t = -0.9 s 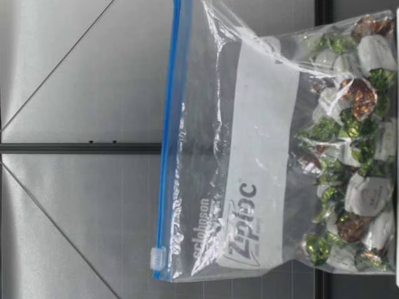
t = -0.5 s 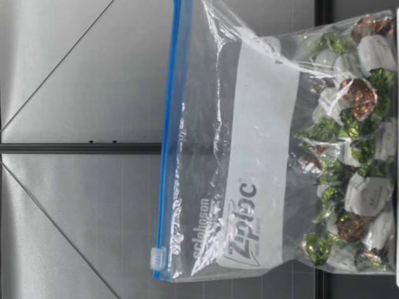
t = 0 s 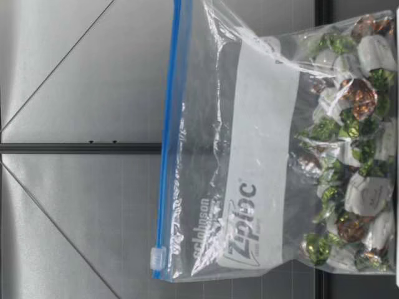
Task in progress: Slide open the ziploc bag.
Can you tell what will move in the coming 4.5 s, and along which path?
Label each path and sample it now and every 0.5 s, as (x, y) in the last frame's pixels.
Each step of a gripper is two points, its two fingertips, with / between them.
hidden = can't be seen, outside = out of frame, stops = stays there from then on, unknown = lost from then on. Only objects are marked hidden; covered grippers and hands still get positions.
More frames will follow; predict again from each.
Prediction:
clear Ziploc bag of candies with blue zipper: (274, 146) (274, 146) (274, 146) (274, 146) (275, 146) (276, 146) (278, 144) (278, 143) (280, 145) (283, 146)
robot's left gripper: outside outside (191, 298)/outside (193, 290)/(184, 297) (189, 292)/(187, 294) (189, 292)/(187, 294) (187, 292)/(185, 293) (193, 297)/(191, 298) outside outside
robot's right gripper: outside (3, 192)/(53, 182) (102, 270)/(135, 246) (134, 270)/(161, 246) (149, 273)/(174, 248) (157, 267)/(176, 248) (168, 236)/(172, 233) (172, 183)/(175, 183) (181, 91)/(183, 95) (179, 10)/(182, 17)

